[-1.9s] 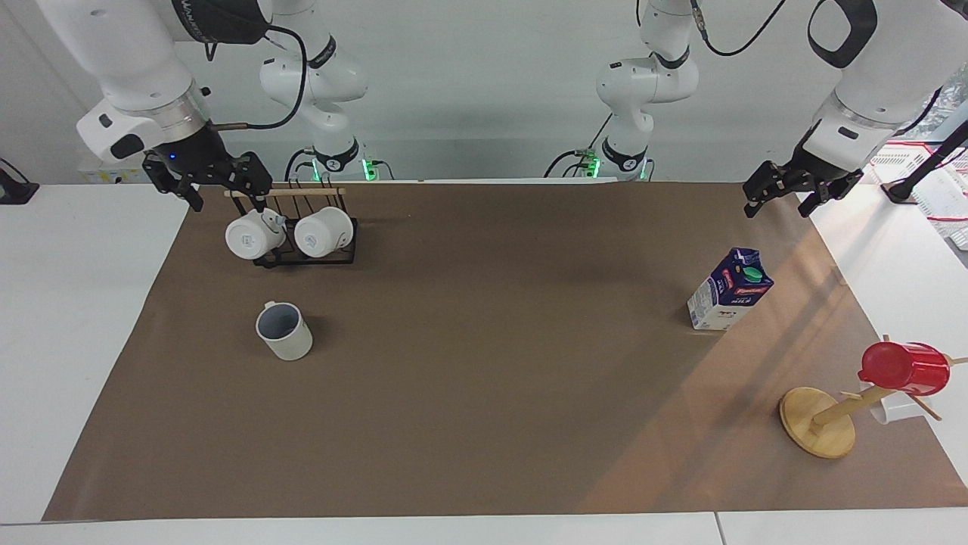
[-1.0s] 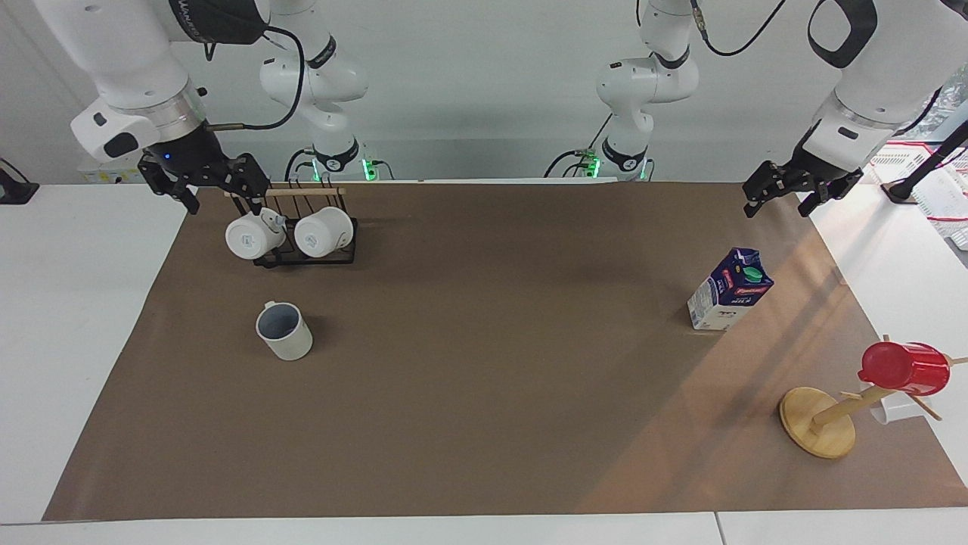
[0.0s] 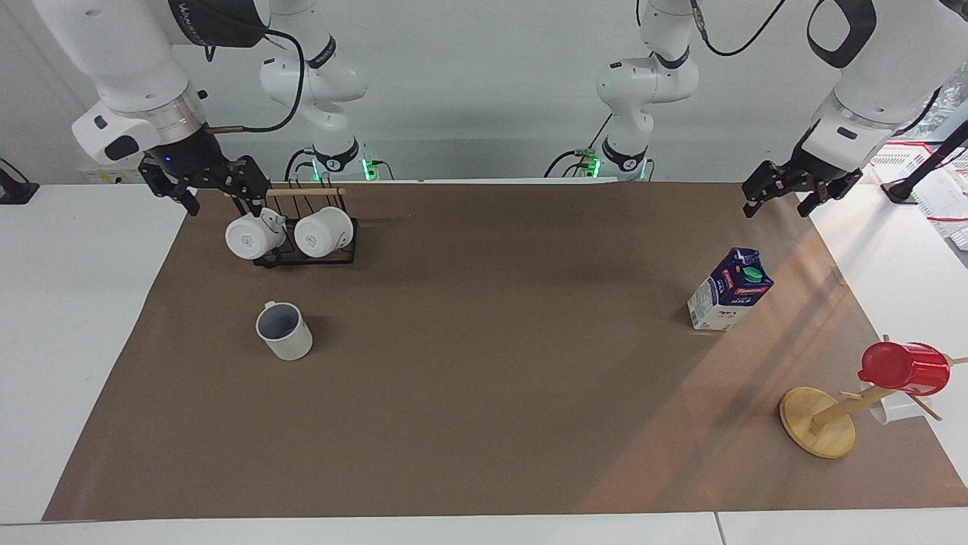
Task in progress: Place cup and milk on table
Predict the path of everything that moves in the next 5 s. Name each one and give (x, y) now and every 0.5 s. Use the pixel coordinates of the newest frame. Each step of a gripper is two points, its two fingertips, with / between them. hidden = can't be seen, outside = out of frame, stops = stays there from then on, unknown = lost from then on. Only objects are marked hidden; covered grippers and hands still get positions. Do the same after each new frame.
white mug with dark interior: (284, 330) (284, 330) (284, 330) (284, 330) (284, 330) (284, 330) (288, 326) (379, 313) (439, 309) stops
robot's left gripper: (751, 214)/(802, 213) (751, 213)/(802, 212) (751, 213)/(802, 212) (747, 213)/(797, 211) (747, 213)/(796, 211) (749, 233)/(798, 231) (737, 261)/(783, 260) (727, 271)/(771, 270) (727, 273)/(771, 271) (733, 276)/(760, 275) (745, 275)/(763, 273)
robot's right gripper: (198, 211)/(256, 213) (189, 246)/(246, 246) (202, 311)/(255, 305) (231, 334)/(279, 322) (242, 338)/(280, 329) (258, 335)/(266, 333) (264, 330)/(266, 330) (355, 316)/(357, 316) (421, 309)/(423, 308) (426, 312)/(427, 311) (419, 313)/(432, 310)

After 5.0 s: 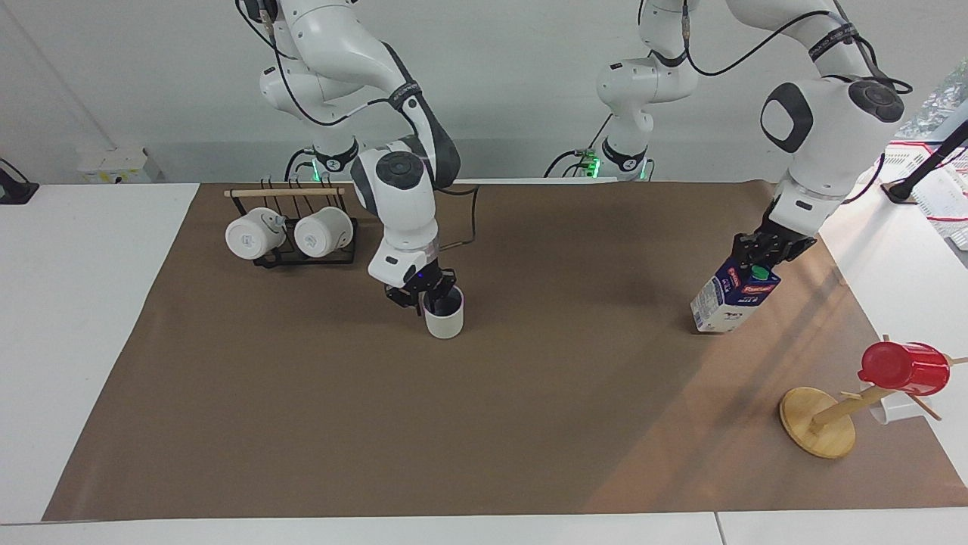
blue and white milk carton: (734, 294) (679, 291) (582, 295) (519, 294) (499, 294) stops
robot's left gripper: (744, 275)/(762, 273) (704, 267)/(723, 264) (572, 276)/(591, 272) (508, 273)/(526, 269) (488, 273)/(507, 269) (483, 272)/(501, 269) (483, 272)/(502, 269) (485, 272)/(503, 269) (487, 272)/(505, 269) (481, 273)/(513, 267) (488, 261)/(533, 252)
robot's right gripper: (420, 313)/(431, 310) (354, 292)/(403, 286) (252, 240)/(305, 245) (202, 193)/(257, 200) stops

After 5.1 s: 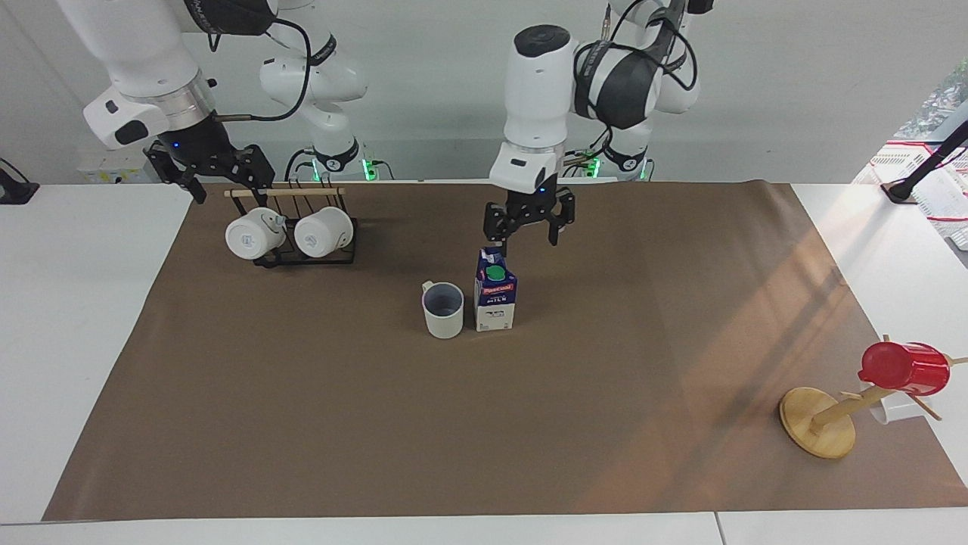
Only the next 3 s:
robot's left gripper: (508, 255)/(554, 244) (631, 253)/(679, 244) (734, 248)/(782, 244) (753, 209)/(804, 206) stops

